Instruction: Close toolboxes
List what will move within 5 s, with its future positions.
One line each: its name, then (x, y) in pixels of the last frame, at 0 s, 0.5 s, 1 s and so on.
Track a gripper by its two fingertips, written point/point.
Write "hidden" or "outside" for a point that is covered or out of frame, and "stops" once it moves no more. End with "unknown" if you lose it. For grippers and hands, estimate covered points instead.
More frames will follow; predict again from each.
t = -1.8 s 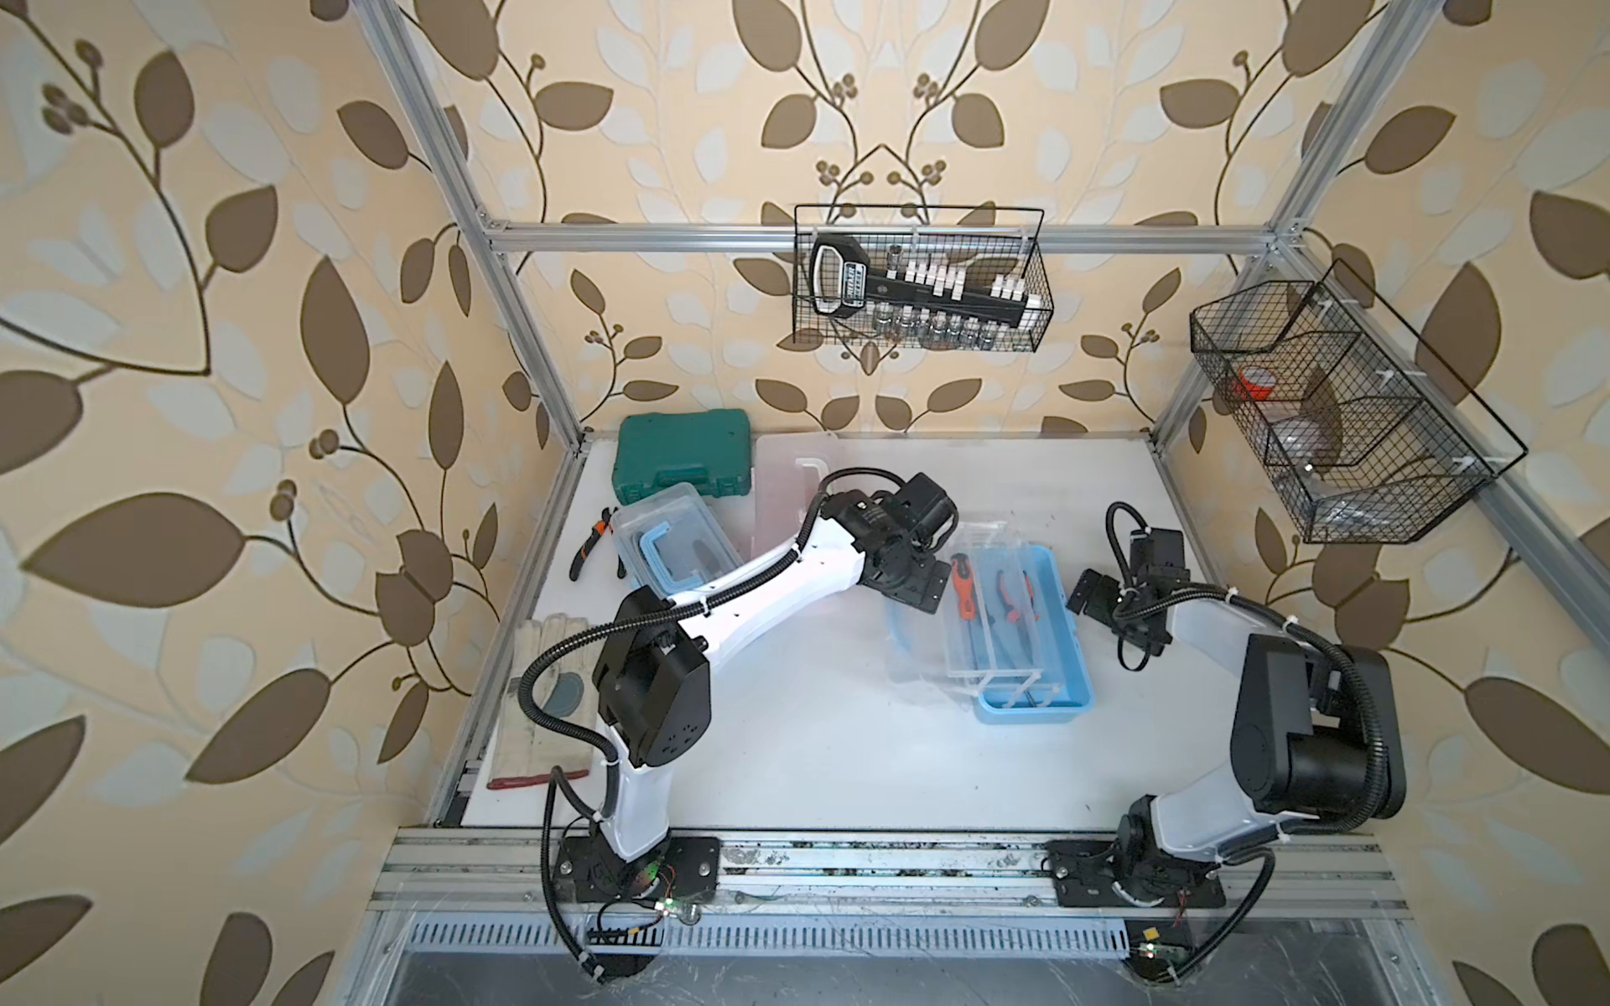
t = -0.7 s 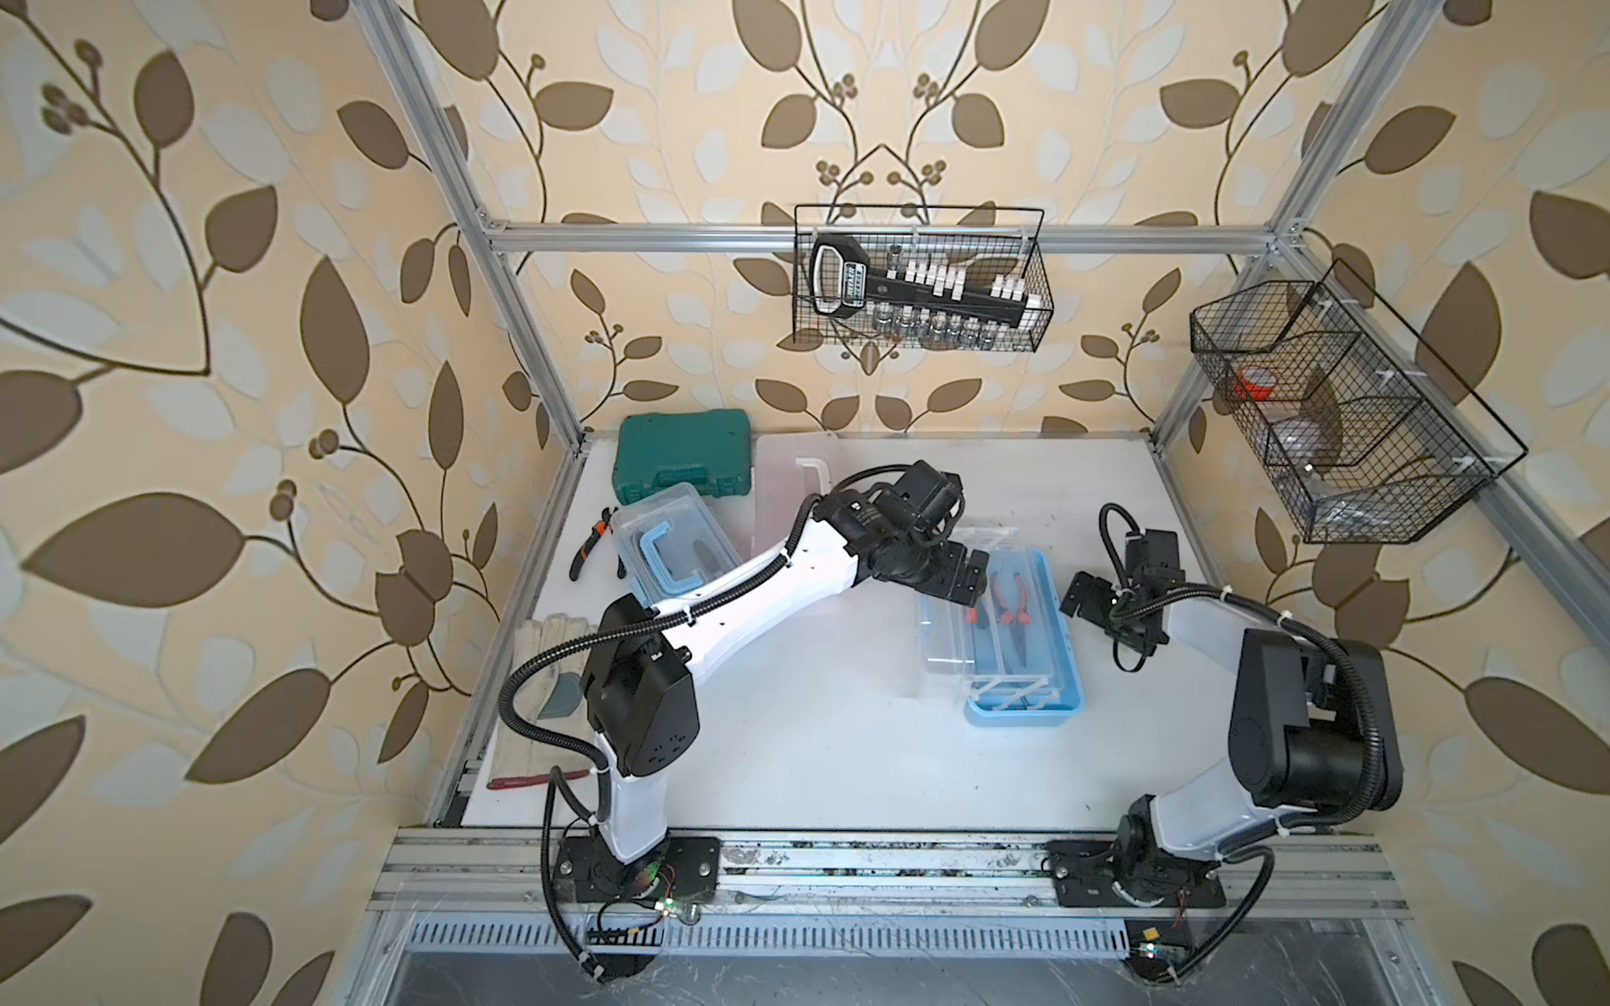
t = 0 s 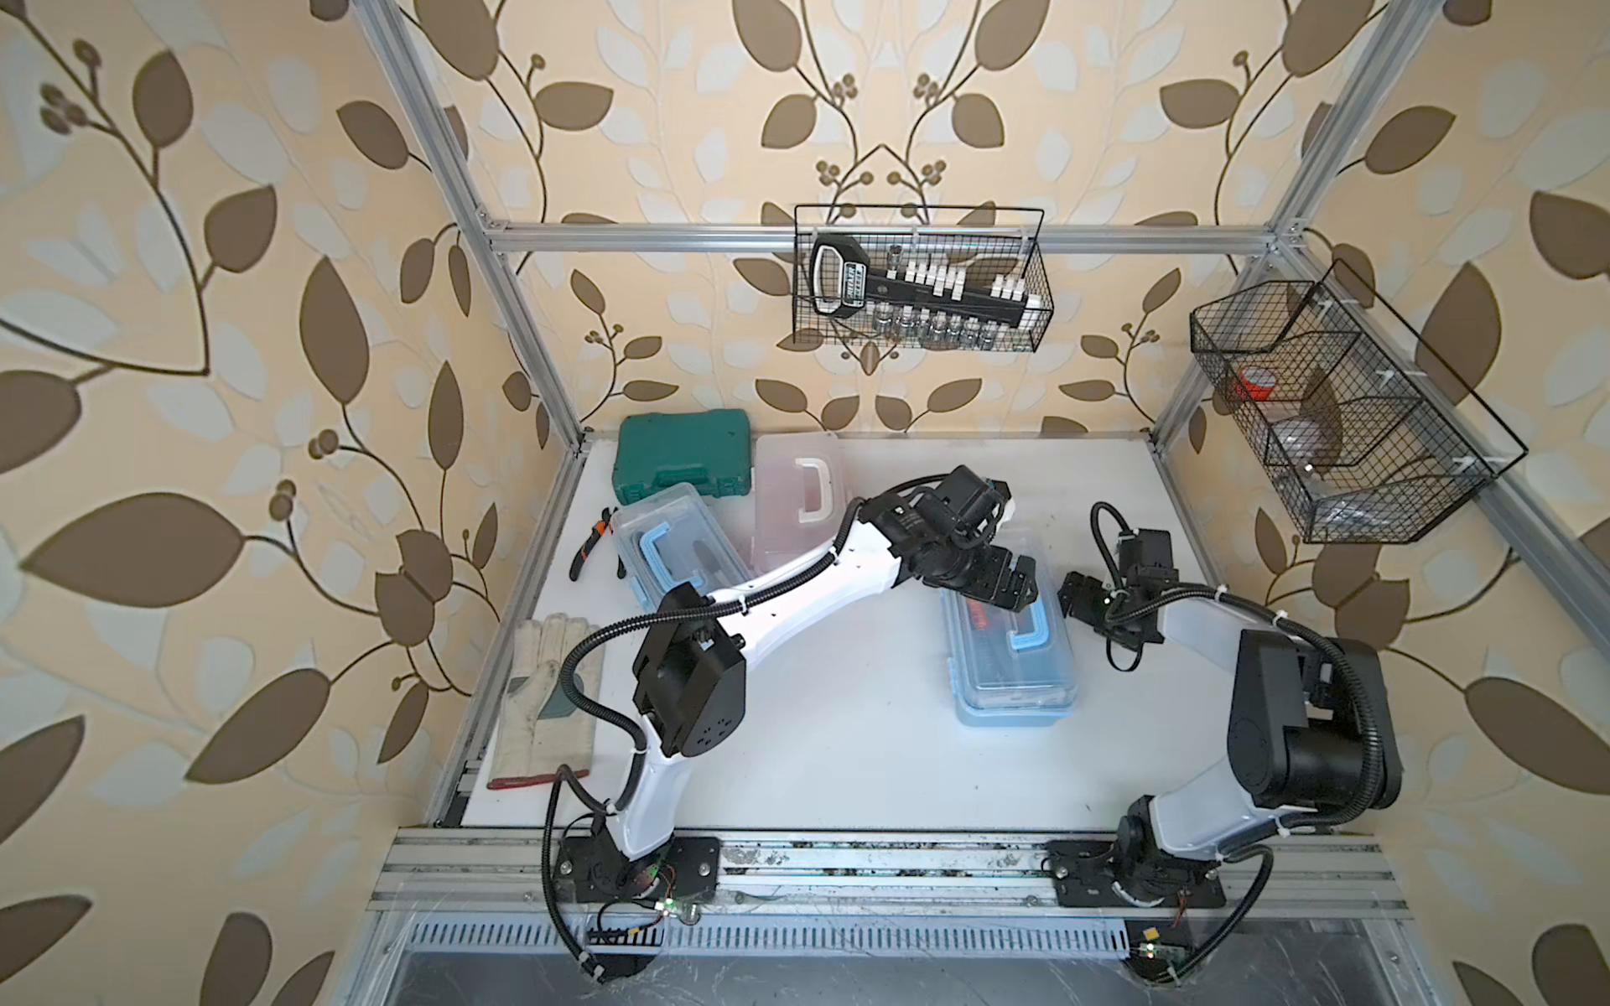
blue toolbox with clear lid and orange tools: (1009, 631) (1001, 631) (1001, 631) (984, 634) (916, 626) stops
robot's left gripper: (976, 576)/(1034, 593) (960, 585)/(1019, 602) (938, 603)/(996, 620) (928, 602)/(986, 619) (886, 581)/(943, 594) (889, 572)/(947, 593) (898, 582)/(955, 611) (901, 574)/(957, 603) (906, 571)/(962, 599) stops
robot's right gripper: (1055, 601)/(1105, 626) (1048, 602)/(1099, 629) (1076, 583)/(1132, 613) (1039, 605)/(1095, 629) (976, 607)/(1032, 624) (985, 624)/(1038, 637) (981, 667)/(1014, 672) (962, 664)/(997, 669) (971, 648)/(1010, 657) (981, 637)/(1028, 646) (985, 627)/(1034, 635)

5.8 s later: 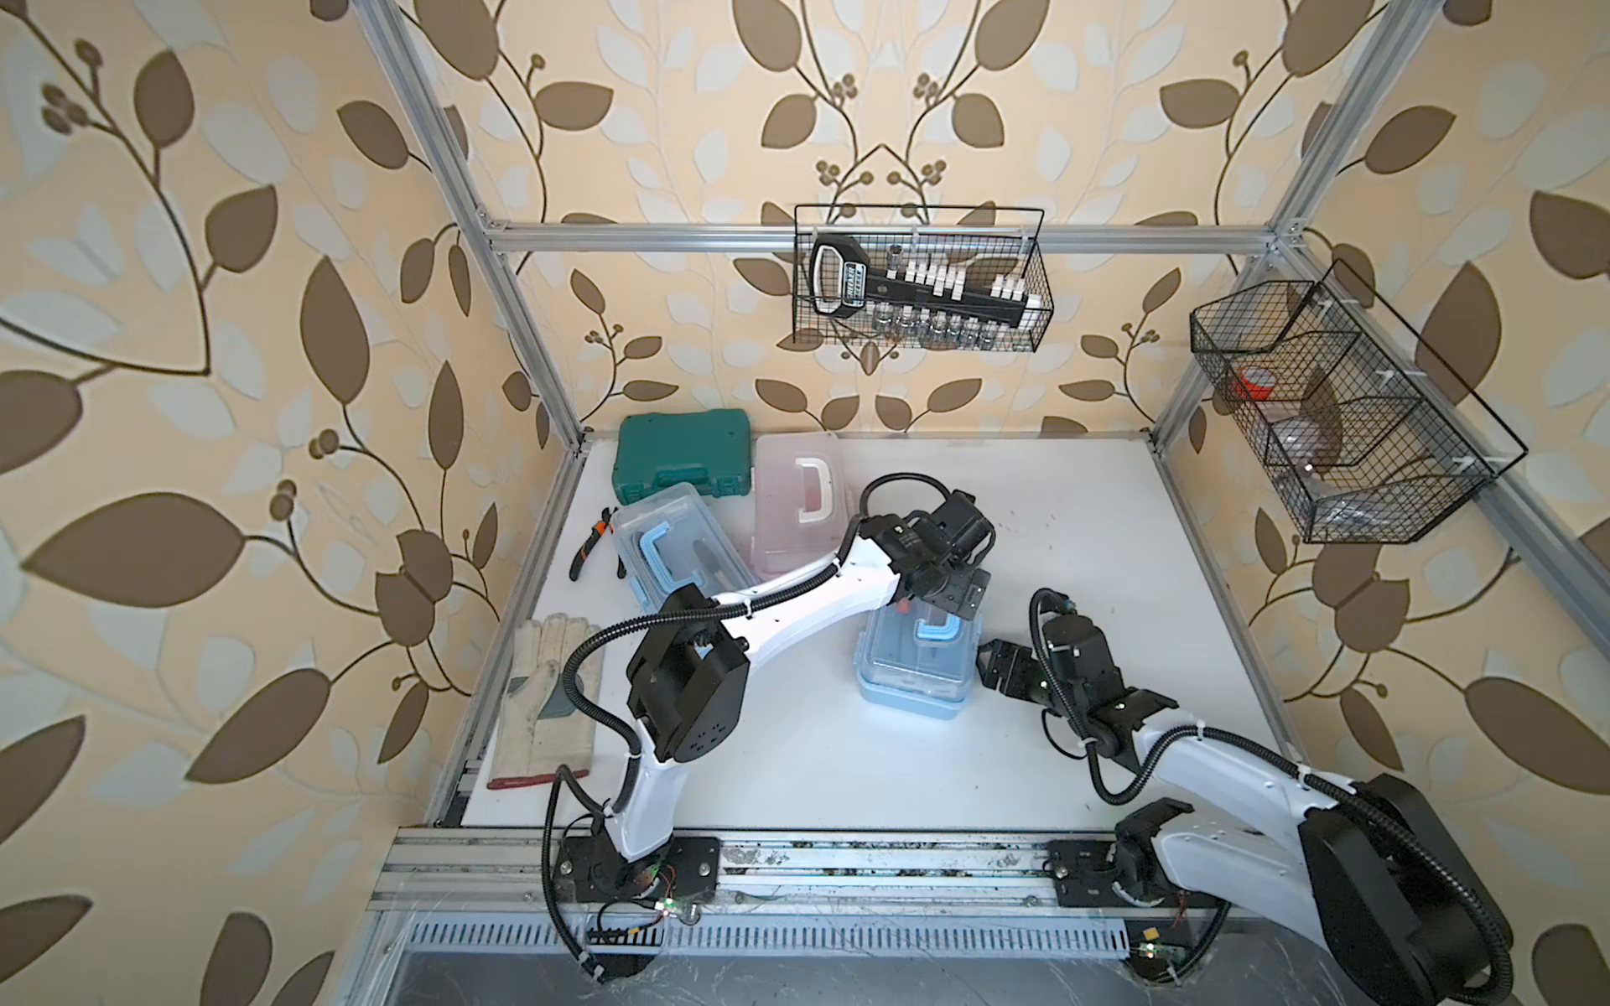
blue toolbox with clear lid and orange tools: (923, 624) (922, 621) (924, 616) (929, 612) (931, 611) (931, 611) (908, 616) (897, 612) stops
robot's left gripper: (911, 567)/(968, 593) (910, 565)/(967, 591) (913, 563)/(970, 589) (913, 563)/(970, 589) (913, 563)/(970, 589) (911, 561)/(967, 587) (889, 544)/(944, 567) (876, 539)/(931, 563) stops
robot's right gripper: (975, 653)/(1018, 665) (968, 647)/(1012, 658) (982, 636)/(1029, 650) (986, 634)/(1035, 646) (1004, 608)/(1055, 622) (989, 619)/(1038, 630) (956, 640)/(1001, 645) (931, 634)/(980, 630) (947, 614)/(1000, 612) stops

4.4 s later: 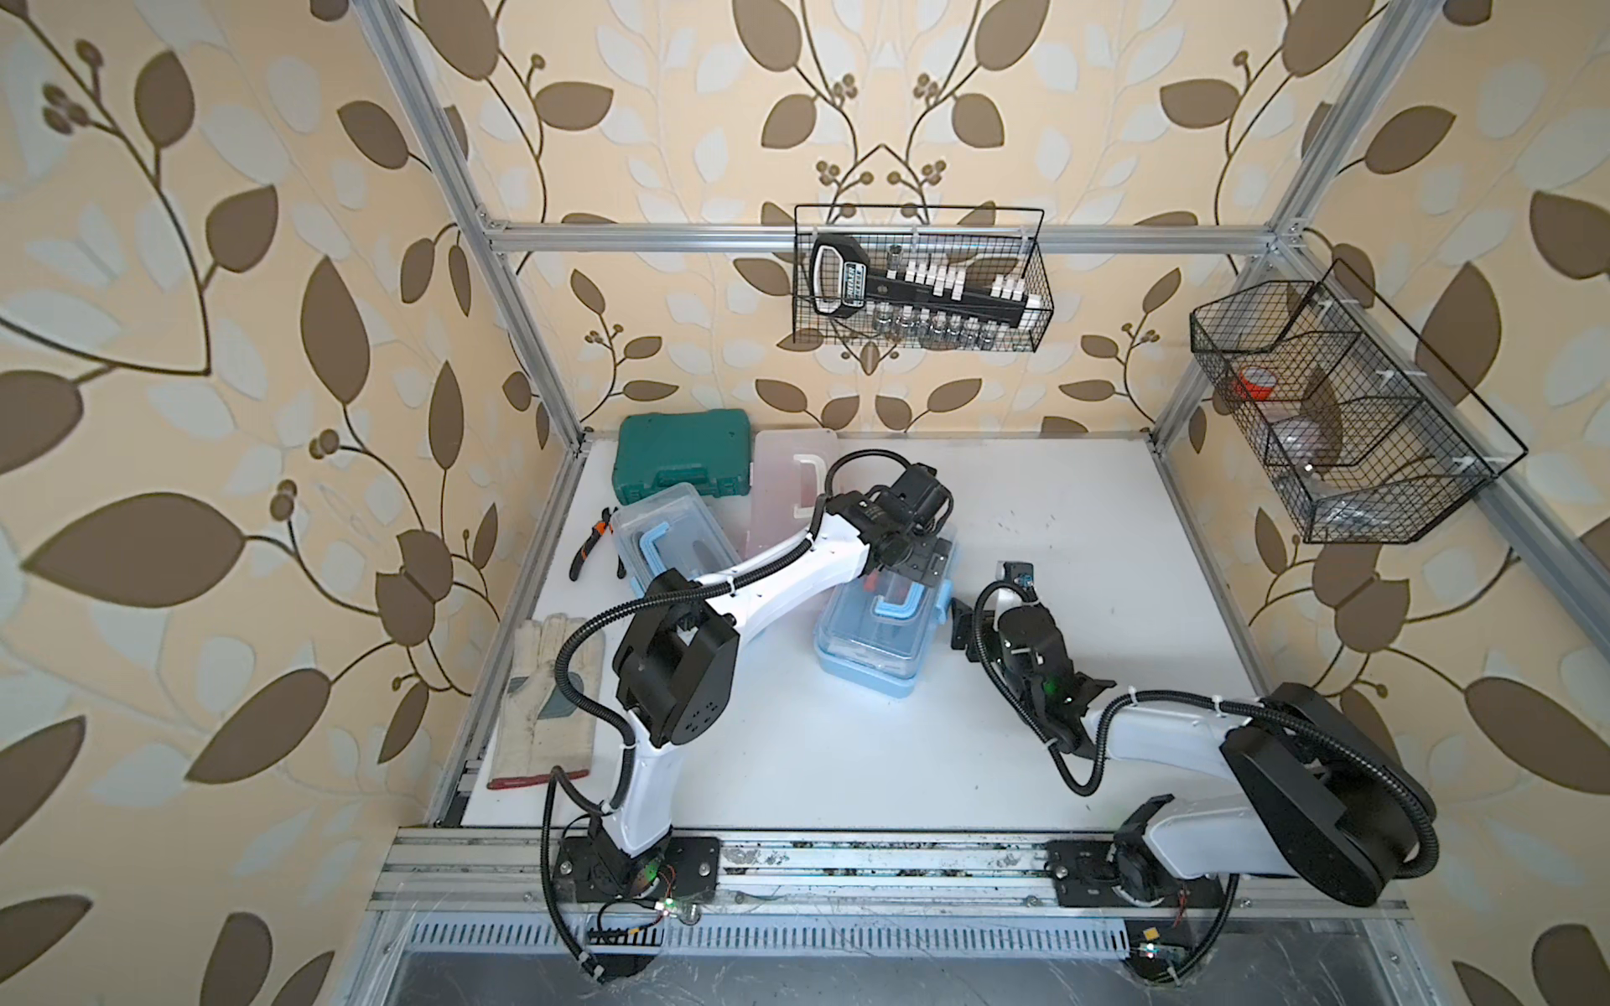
robot's right gripper: (954, 602)/(1009, 601) (952, 602)/(1002, 603) (954, 604)/(985, 612) (948, 599)/(968, 606) (942, 605)/(956, 611) (940, 606)/(950, 610) (939, 607)/(946, 610) (938, 604)/(947, 609) (947, 612)/(954, 616) (942, 631)/(949, 635) (938, 627)/(945, 631)

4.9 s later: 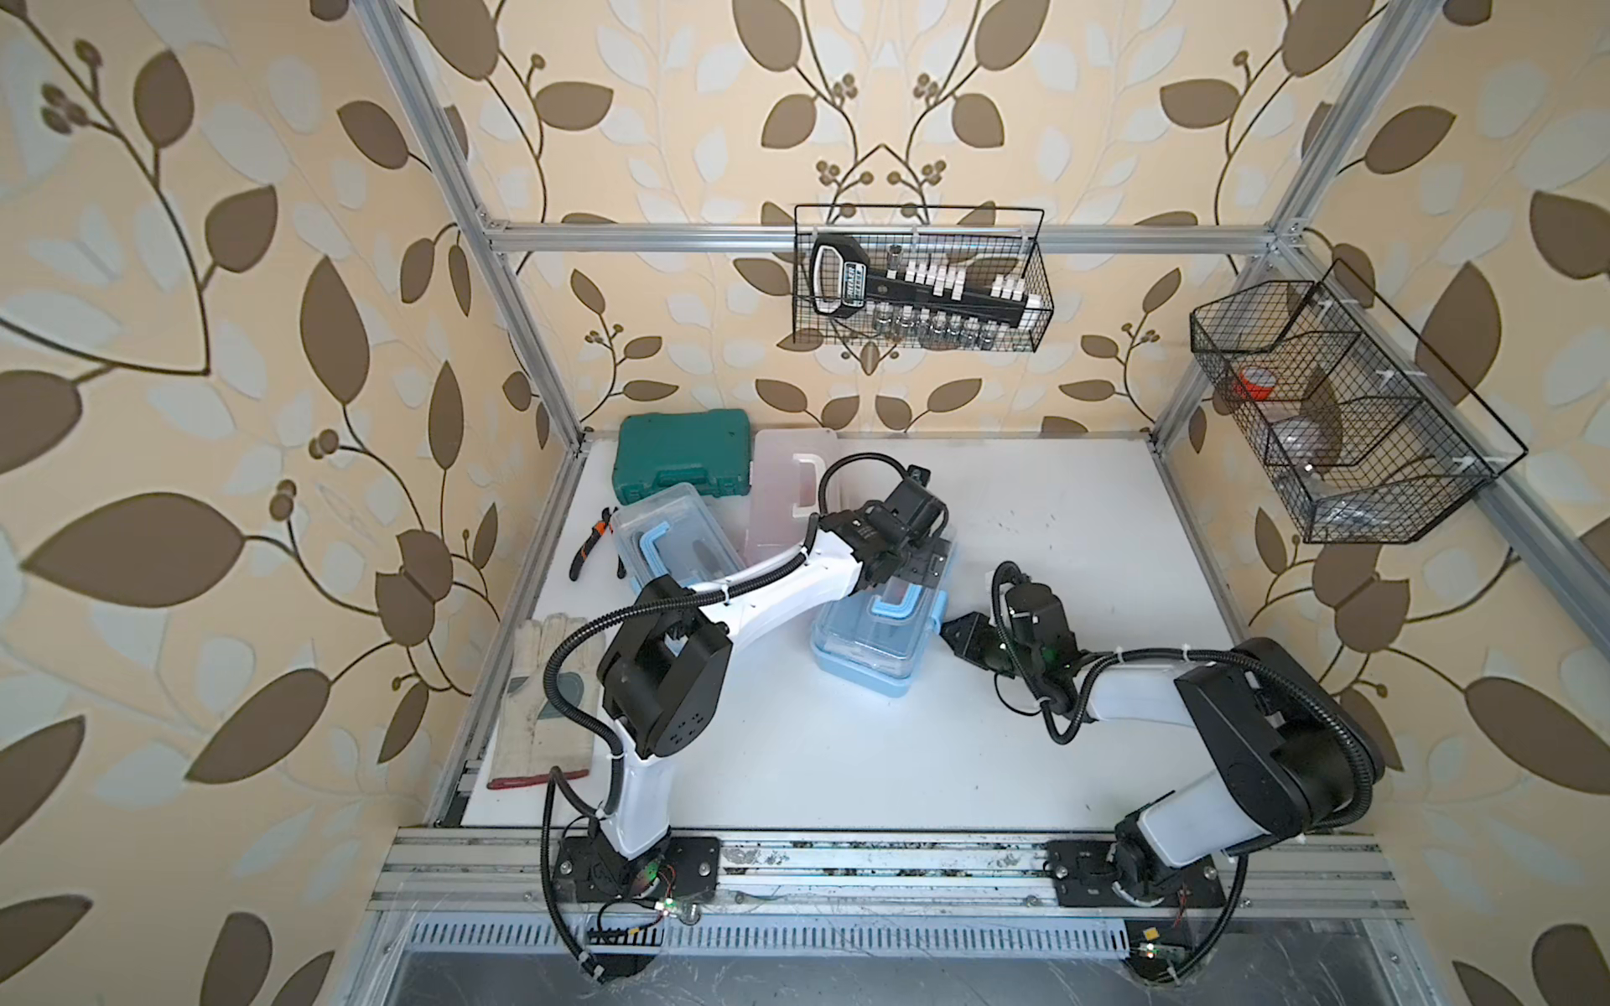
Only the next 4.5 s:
robot's left gripper: (878, 546)/(933, 567) (879, 547)/(935, 568) (879, 548)/(935, 567) (880, 545)/(936, 564) (895, 562)/(951, 591) (717, 574)/(784, 581) (662, 593)/(726, 588) (643, 561)/(704, 555) (634, 545)/(694, 538) unknown
robot's right gripper: (939, 628)/(946, 632) (931, 626)/(939, 630) (932, 620)/(941, 624) (939, 614)/(954, 620) (1035, 558)/(1078, 573) (1060, 573)/(1121, 590) (1065, 564)/(1126, 574) stops

